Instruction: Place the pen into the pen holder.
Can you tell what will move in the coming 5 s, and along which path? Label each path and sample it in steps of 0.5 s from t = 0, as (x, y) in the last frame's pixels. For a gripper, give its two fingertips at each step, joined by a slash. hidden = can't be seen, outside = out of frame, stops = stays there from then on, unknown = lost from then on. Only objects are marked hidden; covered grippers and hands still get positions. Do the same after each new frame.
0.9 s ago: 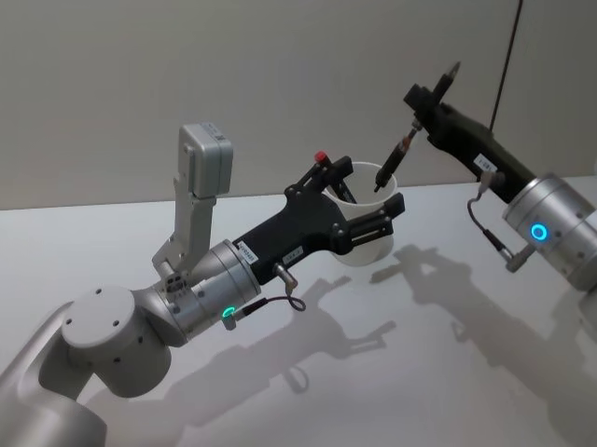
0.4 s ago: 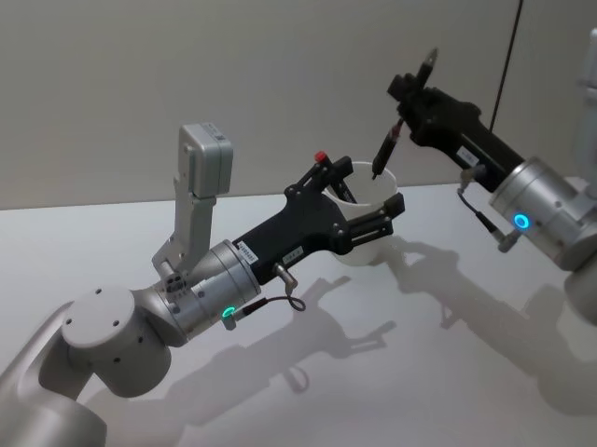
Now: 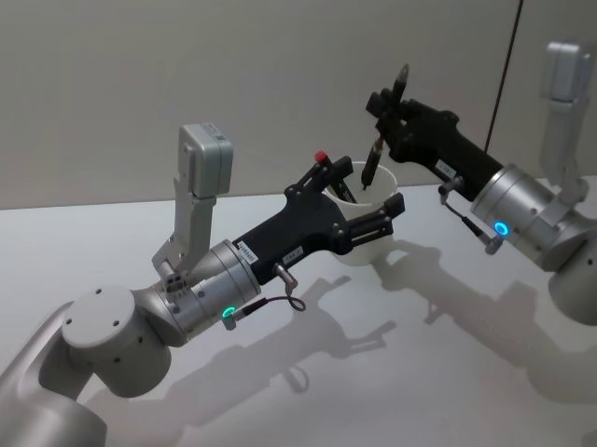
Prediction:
black pen: (385, 127) (383, 140) (384, 147) (379, 170) (374, 193) stops
robot's left gripper: (352, 166)/(401, 203) (352, 166)/(401, 203) (352, 166)/(401, 203) (352, 166)/(401, 203) (352, 166)/(401, 203) (352, 166)/(401, 203) (352, 166)/(401, 203) (331, 168)/(383, 202) (296, 166)/(351, 199) (259, 160)/(318, 191) (248, 157)/(308, 188)
robot's right gripper: (374, 98)/(381, 95) (369, 115)/(376, 111) (370, 122)/(378, 117) (363, 131)/(376, 123) (350, 139)/(384, 117) (369, 124)/(420, 97) (416, 119)/(472, 95) (424, 140)/(482, 117) (441, 173)/(501, 151) (457, 203)/(521, 182) (459, 207)/(523, 187)

